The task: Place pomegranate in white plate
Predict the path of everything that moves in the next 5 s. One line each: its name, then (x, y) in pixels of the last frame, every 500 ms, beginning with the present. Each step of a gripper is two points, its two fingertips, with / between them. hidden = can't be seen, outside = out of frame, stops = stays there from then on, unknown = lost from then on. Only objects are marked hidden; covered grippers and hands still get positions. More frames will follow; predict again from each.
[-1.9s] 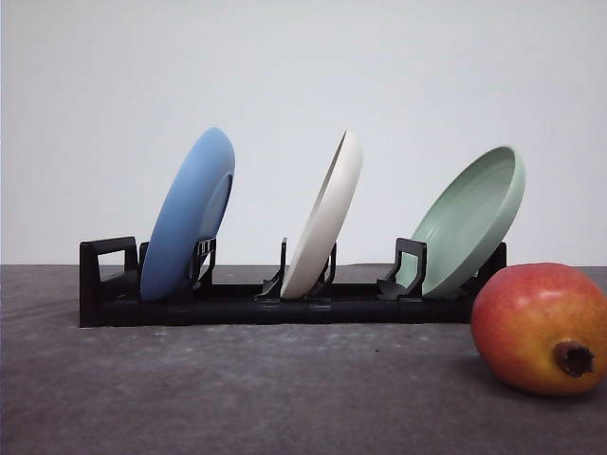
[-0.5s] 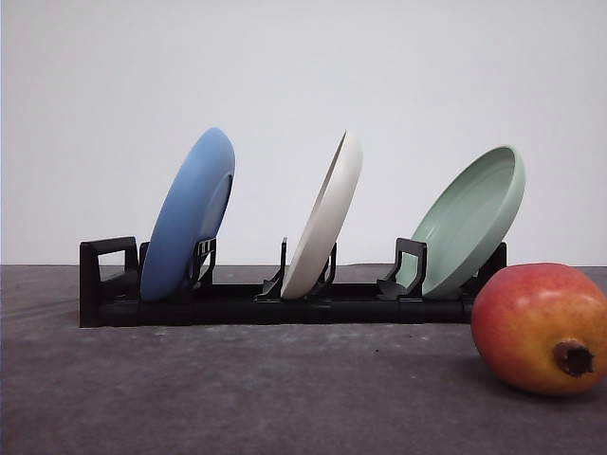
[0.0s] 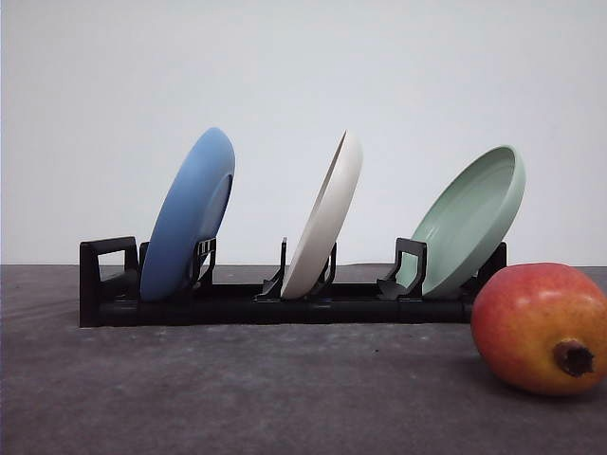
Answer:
white plate: (322, 215) (322, 215) (322, 215) (322, 215) (322, 215) (323, 201) (327, 146) (330, 92) (270, 44) (208, 178) (225, 331)
robot's left gripper: outside (15, 7)/outside (135, 46)/outside (319, 83)/(365, 38) (337, 165)/(389, 143) (368, 172)/(368, 172) (367, 168)/(367, 168) (399, 80)/(399, 80) outside (272, 68)/(272, 68) (300, 356)/(300, 356)

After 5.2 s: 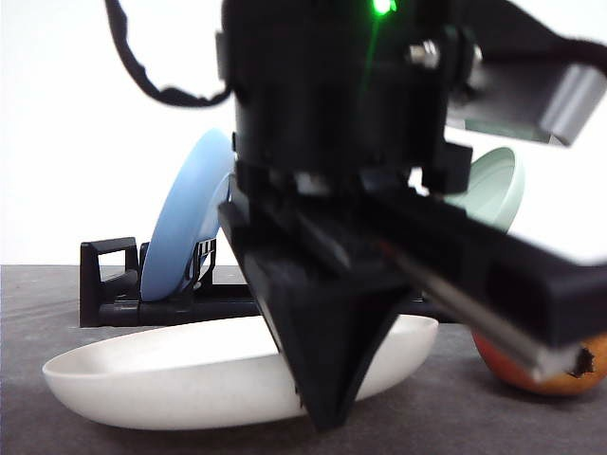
white plate: (241, 371) (243, 387) stops
red pomegranate: (543, 329) (543, 329) (543, 329) (543, 329) (543, 329) (533, 310) (447, 248) (277, 307) (228, 322) (218, 325) (227, 326)
robot's left gripper: (319, 402)/(320, 403) (290, 378)/outside (230, 103)/(312, 82) outside outside outside outside outside stops
robot's right gripper: outside outside outside (496, 122)/(574, 171) (465, 288)/(550, 312) (486, 343)/(548, 358) (384, 231)/(437, 248) (195, 306)/(262, 319) (163, 347)/(251, 356) (153, 272)/(254, 295) outside

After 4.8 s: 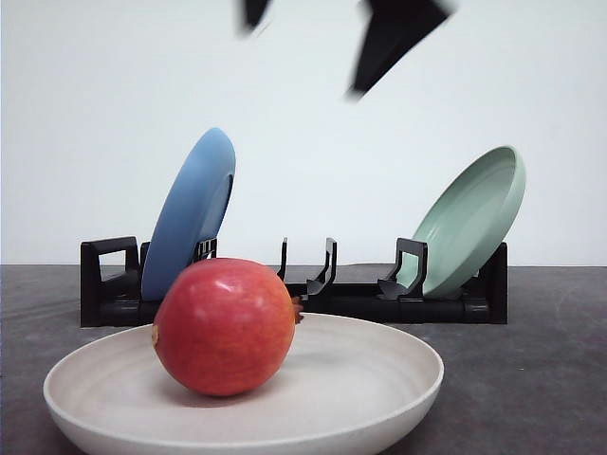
red pomegranate: (225, 326) (232, 325) (233, 325) stops
robot's right gripper: (238, 48)/(321, 100) outside outside outside outside outside outside outside outside outside outside

